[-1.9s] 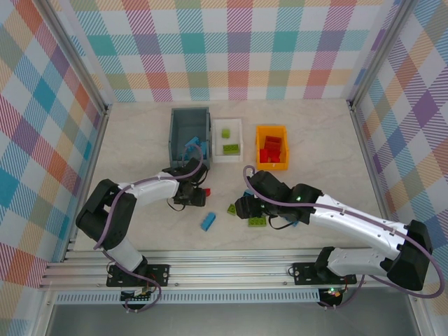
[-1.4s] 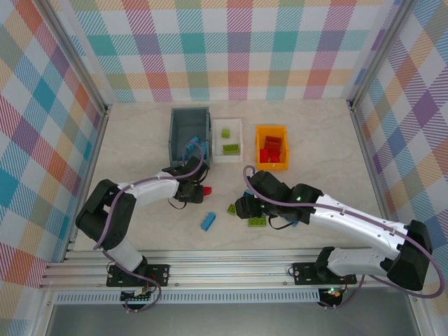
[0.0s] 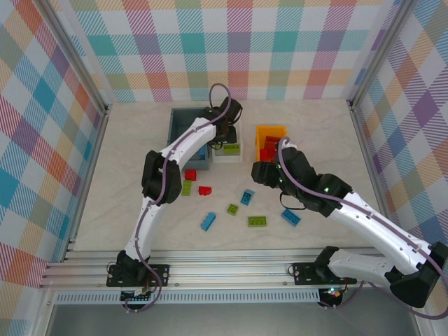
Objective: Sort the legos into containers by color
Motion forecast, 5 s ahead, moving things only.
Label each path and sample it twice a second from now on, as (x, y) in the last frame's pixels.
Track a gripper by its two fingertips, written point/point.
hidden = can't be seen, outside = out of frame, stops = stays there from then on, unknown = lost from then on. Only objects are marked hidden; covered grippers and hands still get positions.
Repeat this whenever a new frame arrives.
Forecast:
red curved brick: (204, 190) (204, 190) hidden hidden hidden (213, 202) (213, 202) hidden hidden (265, 141) (264, 138)
robot's left gripper: (217, 140)/(230, 139) (217, 135)/(232, 133) (154, 193)/(168, 187) (137, 208)/(150, 201) (138, 208)/(151, 201) (144, 207)/(157, 200) (155, 209)/(167, 203) (157, 209)/(169, 203) (179, 196)/(191, 191) (212, 184)/(225, 181) (209, 183)/(222, 180)
robot's right gripper: (256, 167)/(273, 169) (249, 177)/(266, 178) (199, 195)/(217, 187) (200, 190)/(211, 178) (202, 194)/(208, 187) (203, 193)/(216, 183) (206, 209)/(221, 202) (213, 204)/(219, 201) (252, 162)/(260, 161) (267, 139)/(274, 140) (262, 136)/(275, 137)

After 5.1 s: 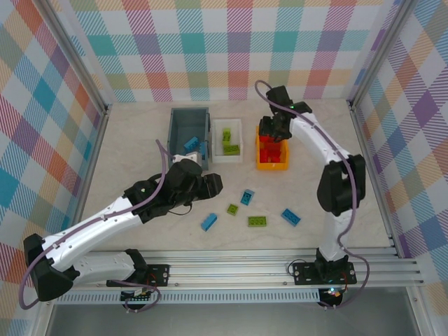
narrow blue brick: (209, 222) (209, 222) (209, 222) hidden hidden hidden hidden hidden (178, 133) stops
robot's left gripper: (205, 184)/(219, 182) (198, 194)/(214, 194) (196, 214)/(214, 219) (200, 221)/(215, 226) (203, 211)/(209, 212) (182, 147)/(188, 147) (180, 136)/(188, 136) (176, 128)/(189, 127) (169, 155)/(183, 152) (136, 192)/(149, 186) (139, 193)/(153, 187)
robot's right gripper: (263, 132)/(277, 133) (248, 170)/(266, 168) (249, 210)/(268, 209) (241, 219)/(260, 217) (242, 216)/(260, 215) (214, 185)/(233, 180) (208, 171)/(226, 168) (219, 178)/(237, 175) (209, 183)/(228, 181) (178, 175)/(200, 175) (183, 176)/(199, 176)

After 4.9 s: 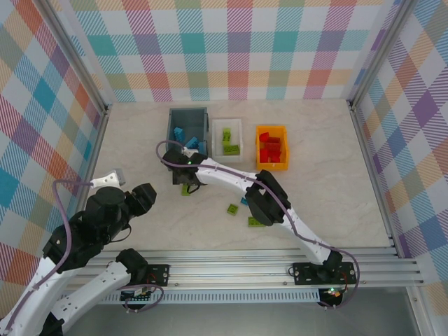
narrow green brick: (186, 188) (186, 188) (185, 197) (185, 197) hidden hidden (185, 197) (185, 197) (185, 198) (186, 200) hidden
robot's left gripper: (139, 192)/(152, 186) (141, 194)/(154, 188) (149, 193)/(162, 188) (203, 184)/(217, 182) (230, 184)/(246, 185) (219, 183)/(237, 184) (176, 192)/(197, 195) (175, 197)/(193, 202) (180, 193)/(193, 199) (183, 197)/(193, 200) (193, 193)/(200, 194)
robot's right gripper: (181, 177)/(200, 177) (186, 174)/(196, 174) (194, 183)/(205, 182) (262, 150)/(272, 153) (271, 147)/(281, 150) (266, 138)/(282, 143) (235, 182)/(253, 179) (222, 211)/(240, 205) (223, 210)/(241, 205) (224, 209)/(242, 204) (234, 200)/(252, 197)

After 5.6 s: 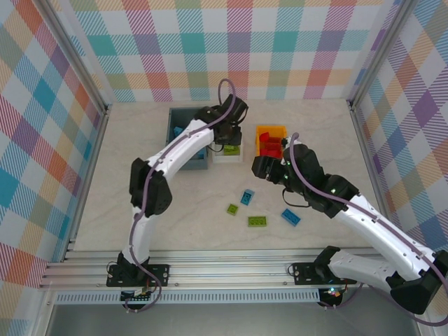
medium blue brick: (247, 197) (247, 197) (247, 197) (247, 197) (247, 198) (247, 198) hidden hidden hidden (180, 144) (180, 144)
robot's left gripper: (225, 138)/(232, 139) (217, 139)/(227, 140) (223, 130)/(238, 131) (235, 179)/(253, 184) (237, 196)/(255, 201) (242, 192)/(250, 195) (189, 147)/(198, 146) (179, 143)/(187, 143) (175, 141)/(190, 141) (178, 129)/(194, 127) (186, 185)/(202, 184)
robot's right gripper: (255, 162)/(273, 165) (254, 164)/(272, 168) (258, 171)/(276, 174) (268, 193)/(287, 197) (271, 211)/(290, 218) (271, 211)/(289, 217) (240, 208)/(257, 204) (195, 178)/(212, 168) (193, 170)/(211, 161) (225, 180)/(244, 176) (225, 206)/(245, 202)

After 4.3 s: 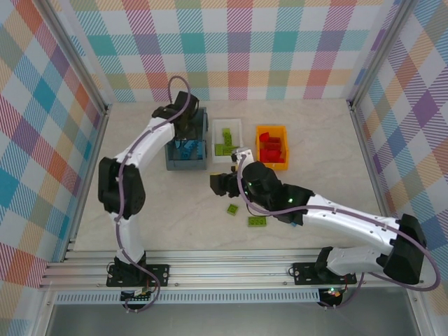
green square brick: (232, 209) (232, 209) (232, 209) (232, 209) hidden hidden hidden (232, 142) stops
robot's left gripper: (175, 135)/(190, 134) (185, 156)/(202, 154) (180, 200)/(195, 198) (180, 201)/(195, 199) (180, 200)/(195, 198) (191, 179)/(207, 176) (193, 175)/(209, 171) (205, 180)/(221, 178) (232, 197)/(249, 198) (276, 217)/(293, 211) (283, 225)/(297, 215)
robot's right gripper: (212, 175)/(231, 168) (231, 198)/(250, 195) (222, 210)/(242, 206) (224, 211)/(240, 213) (229, 207)/(236, 208) (227, 143)/(234, 144) (221, 136)/(230, 138) (225, 133)/(238, 135) (277, 160)/(293, 164) (308, 173)/(327, 177) (314, 180)/(332, 183)

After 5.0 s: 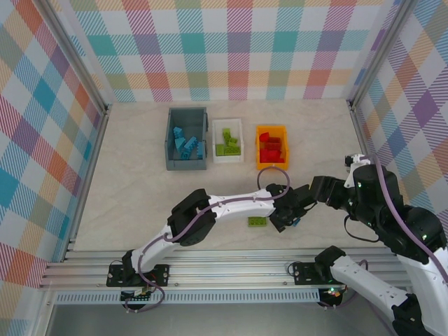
large blue brick: (290, 217) (289, 218) hidden hidden (187, 134) (190, 136) stops
large green brick: (257, 221) (257, 221) (257, 221) (257, 221) (257, 221) (257, 221) (257, 221) (257, 221) (256, 220) (255, 219) (246, 171)
robot's left gripper: (283, 225)/(297, 215) (287, 222)/(294, 216) (263, 191)/(270, 187) (181, 140)/(187, 137) (183, 130)/(190, 127) (178, 132)/(190, 129) (187, 146)/(202, 145) (202, 199)/(215, 206) (204, 201)/(217, 207) (203, 199)/(216, 205) (191, 177)/(209, 179)
robot's right gripper: (314, 179)/(332, 183) (314, 181)/(333, 184) (301, 181)/(317, 182) (226, 176)/(241, 172) (210, 164)/(224, 161) (218, 175)/(233, 173) (246, 201)/(263, 209) (245, 209)/(257, 227) (253, 211)/(260, 225) (253, 215)/(257, 224) (243, 168)/(250, 172)

